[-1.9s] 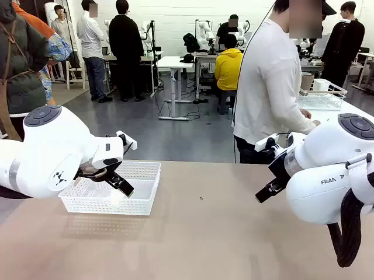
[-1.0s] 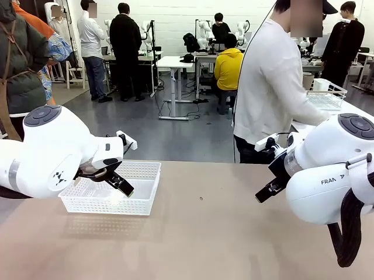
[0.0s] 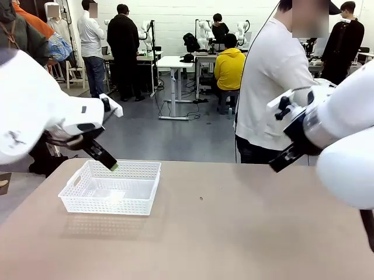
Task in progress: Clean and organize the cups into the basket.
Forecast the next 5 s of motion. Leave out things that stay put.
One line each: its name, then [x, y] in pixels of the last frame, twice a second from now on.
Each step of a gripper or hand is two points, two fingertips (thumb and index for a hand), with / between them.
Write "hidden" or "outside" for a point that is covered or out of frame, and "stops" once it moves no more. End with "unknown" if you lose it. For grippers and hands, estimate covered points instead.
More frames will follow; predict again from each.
blue cloth: hidden hidden [340, 69] [325, 85] [330, 74] [328, 74] [326, 84] [324, 87] [328, 83] [329, 87] [325, 96]
hand on the left: outside outside outside [326, 83]/[330, 80] [330, 72]/[334, 70] [330, 73]/[334, 71] [329, 82]/[333, 83] [328, 83]/[332, 85] [325, 81]/[332, 81] [323, 87]/[331, 87] [323, 93]/[331, 95]
hand on the right: outside outside [332, 59]/[339, 55] outside outside outside [321, 76]/[329, 76] outside outside outside [326, 78]/[336, 80]
robot's left gripper: [113, 168]/[95, 152] [104, 165]/[86, 147] [103, 150]/[88, 142] [54, 114]/[58, 131] [26, 129]/[13, 149] outside stops
robot's right gripper: [296, 149]/[274, 167] [316, 140]/[291, 161] [311, 143]/[287, 152] [349, 142]/[349, 126] outside outside outside stops

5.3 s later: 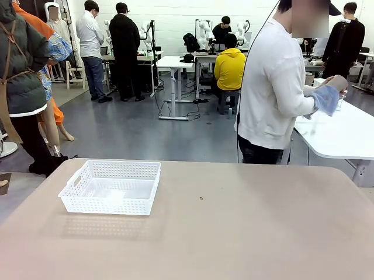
brown cup: [333, 87] [332, 92] [330, 94] [321, 120] [311, 186] [313, 204] stops
blue cloth: [324, 101] [324, 111] [328, 132] [327, 131] [327, 131] [327, 131] [327, 131] [329, 124] [332, 96] [330, 85] [331, 77]
hand on the left: [323, 96]/[330, 98] [328, 104]/[335, 107] [329, 132]/[323, 138] [320, 126]/[319, 136] [297, 182]/[299, 203] [304, 190]/[305, 208] [324, 149]/[327, 157] [333, 120]/[336, 125] [334, 86]/[338, 87] outside outside
hand on the right: [332, 78]/[345, 91] [327, 82]/[344, 90] [325, 85]/[341, 93] [323, 100]/[341, 107] [339, 118]/[350, 119] [333, 119]/[345, 120] [323, 117]/[332, 118] [318, 111]/[324, 111] [320, 89]/[327, 86] outside outside
robot's left gripper: outside outside outside outside outside outside outside [23, 132]/outside [42, 172]/[12, 169] [60, 171]/[32, 170] [79, 182]/[53, 183]

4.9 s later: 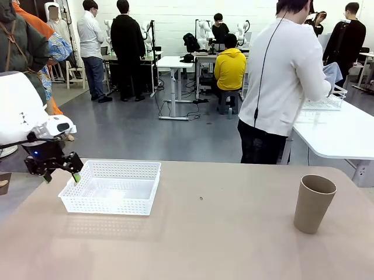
brown cup: hidden hidden hidden hidden hidden hidden [326, 71] [327, 77] [329, 83] stops
blue cloth: [330, 78] [335, 73] [328, 91] [324, 87] [319, 91] [329, 86] [335, 83] [327, 89] [320, 94] [318, 102] [317, 105]
hand on the left: outside [337, 68]/[341, 66] [334, 80]/[339, 81] [332, 74]/[336, 76] [328, 76]/[333, 78] [332, 72]/[339, 72] [334, 70]/[343, 70] [330, 79]/[337, 80] [326, 88]/[332, 90] [326, 90]/[330, 94] [326, 92]/[330, 97]
hand on the right: outside outside [320, 78]/[327, 73] outside outside outside [321, 71]/[333, 62] [325, 73]/[339, 76] [328, 75]/[345, 90] [331, 74]/[344, 89] [328, 74]/[339, 86]
robot's left gripper: [76, 180]/[49, 181] [79, 182]/[53, 183] [80, 181]/[54, 182] [87, 178]/[61, 180] [88, 177]/[62, 178] [88, 177]/[62, 178] [88, 177]/[62, 178] [88, 177]/[62, 178] [88, 177]/[62, 178] [88, 186]/[62, 186] [91, 192]/[65, 191]
robot's right gripper: outside outside outside outside [368, 213]/outside [355, 193]/[363, 206] [350, 197]/[357, 214] [350, 197]/[357, 214] [338, 197]/[350, 217] [325, 195]/[336, 217] [313, 201]/[323, 223]

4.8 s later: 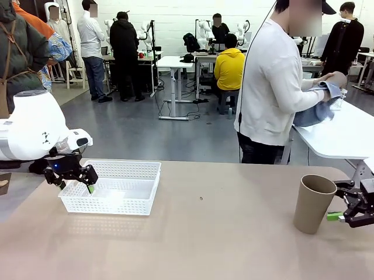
white plastic basket: [111, 187] [111, 187] [111, 187] [111, 187] [111, 187] [112, 187] [118, 187] [130, 188] [142, 189] [160, 190] [182, 191]
brown cup: [313, 204] [313, 204] [313, 204] [311, 204] [310, 204] [310, 204] [313, 198] [320, 182] [327, 166] [329, 160] [329, 161]
blue cloth: [317, 106] [317, 103] [319, 98] [318, 94] [317, 92] [316, 96] [317, 98] [321, 92] [326, 86] [326, 87] [325, 92]
hand on the left: [326, 91]/[329, 96] [327, 94]/[331, 98] [318, 85]/[324, 86] [314, 77]/[319, 77] [316, 75]/[320, 75] [315, 78]/[321, 78] [314, 79]/[320, 80] [318, 76]/[324, 77] [321, 72]/[328, 74] stops
hand on the right: [333, 74]/[342, 87] [321, 74]/[333, 84] outside outside outside outside outside outside outside outside outside
robot's left gripper: [90, 192]/[65, 191] [91, 192]/[66, 191] [90, 193]/[65, 191] [85, 194]/[60, 192] [80, 198]/[62, 196] [79, 198]/[65, 197] [73, 198]/[71, 198] [73, 198]/[72, 198] [96, 197]/[95, 197] [125, 193]/[124, 193] [151, 194]/[149, 194]
robot's right gripper: [317, 196]/[326, 217] [311, 204]/[320, 224] [306, 203]/[315, 221] [298, 203]/[309, 221] [296, 211]/[298, 214] [295, 207]/[301, 218] [296, 204]/[304, 220] [297, 211]/[298, 213] [307, 175]/[314, 189] [317, 160]/[323, 172] [314, 165]/[320, 177]

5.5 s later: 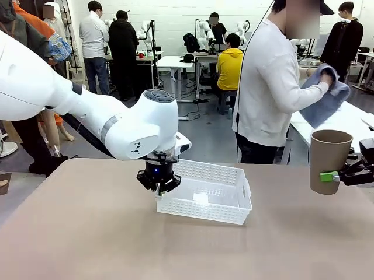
brown cup: [329, 162] [327, 161] [307, 160] [251, 166] [227, 167] [226, 170] [219, 180] [215, 186] [215, 192] [216, 197] [216, 197]
blue cloth: [323, 96] [324, 99] [315, 100] [329, 94] [331, 92] [329, 97] [324, 104] hidden hidden [313, 111] hidden
hand on the left: [324, 75]/[330, 76] [319, 96]/[325, 97] [310, 88]/[316, 87] outside outside outside outside outside outside outside outside
hand on the right: [313, 73]/[318, 69] [314, 81]/[323, 72] outside outside outside outside outside outside outside outside [320, 86]/[325, 83]
robot's right gripper: [314, 165]/[320, 177] [314, 165]/[320, 178] [294, 156]/[301, 168] [238, 162]/[241, 175] [227, 174]/[231, 188] [227, 176]/[231, 189] [220, 184]/[225, 198] [215, 192]/[220, 206] [214, 191]/[218, 206] [215, 182]/[219, 197] [263, 156]/[268, 174]

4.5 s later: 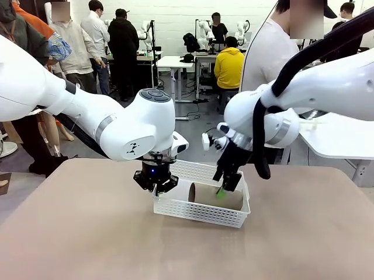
brown cup: hidden hidden [326, 84] [323, 96] [316, 142] [310, 188] [309, 198] stops
blue cloth: [313, 111] hidden [323, 108] [341, 128] [341, 128] [341, 128] [342, 128] [341, 125] [330, 102] [327, 77] [327, 68]
hand on the left: outside outside [331, 104]/[335, 108] [325, 107]/[323, 113] [312, 147]/[311, 159] [298, 186]/[299, 205] [318, 160]/[319, 174] [345, 123]/[346, 130] [342, 100]/[345, 103] outside outside
hand on the right: outside [320, 86]/[325, 83] [325, 76]/[337, 90] [322, 87]/[330, 102] [326, 100]/[335, 106] [329, 112]/[340, 111] [326, 115]/[334, 113] [320, 110]/[325, 109] outside outside outside
robot's right gripper: [215, 182]/[219, 197] [263, 156]/[268, 174] [321, 163]/[331, 183] [360, 170]/[371, 187] [363, 170]/[373, 187] [362, 170]/[372, 187] [362, 170]/[372, 187] [359, 175]/[369, 192] [326, 197]/[336, 215] [326, 202]/[336, 220] [315, 200]/[325, 218]

